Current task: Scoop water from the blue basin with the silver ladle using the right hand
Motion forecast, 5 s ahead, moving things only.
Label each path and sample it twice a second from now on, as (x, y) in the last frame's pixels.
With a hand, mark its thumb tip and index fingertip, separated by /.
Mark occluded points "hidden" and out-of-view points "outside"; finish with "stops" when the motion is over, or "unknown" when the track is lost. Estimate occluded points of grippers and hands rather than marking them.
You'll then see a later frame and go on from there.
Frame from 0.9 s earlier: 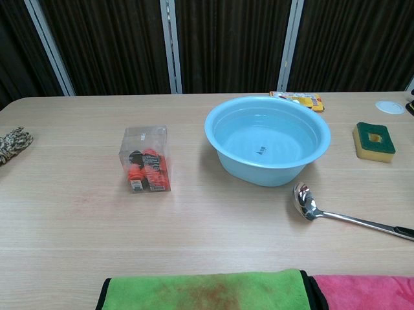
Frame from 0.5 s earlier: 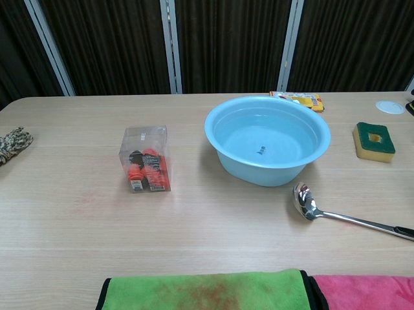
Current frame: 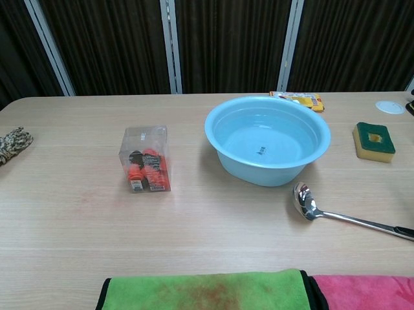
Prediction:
silver ladle: (354, 218) (354, 218) (354, 218) (354, 218) (354, 218) (358, 228) (367, 231) (366, 222) (378, 203) (388, 163) (365, 138)
right robot hand: outside (411, 235)/(394, 208) (397, 238)/(382, 213) (383, 239)/(369, 215) (377, 234)/(365, 216) (376, 231)/(371, 222) (386, 229)/(387, 223) (402, 224)/(402, 219) outside outside (413, 121)/(413, 107)

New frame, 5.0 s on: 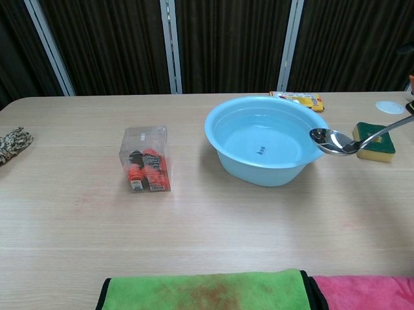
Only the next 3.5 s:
silver ladle: (365, 138) (333, 131) (309, 133) (299, 142) (288, 149) (288, 150) (286, 149) (288, 132)
right robot hand: (413, 121)/(413, 107) (365, 118)/(365, 111) (337, 123)/(336, 116) (327, 134)/(326, 128) (316, 143)/(316, 138) (315, 144)/(315, 139) (314, 141)/(314, 135) (320, 121)/(320, 114)

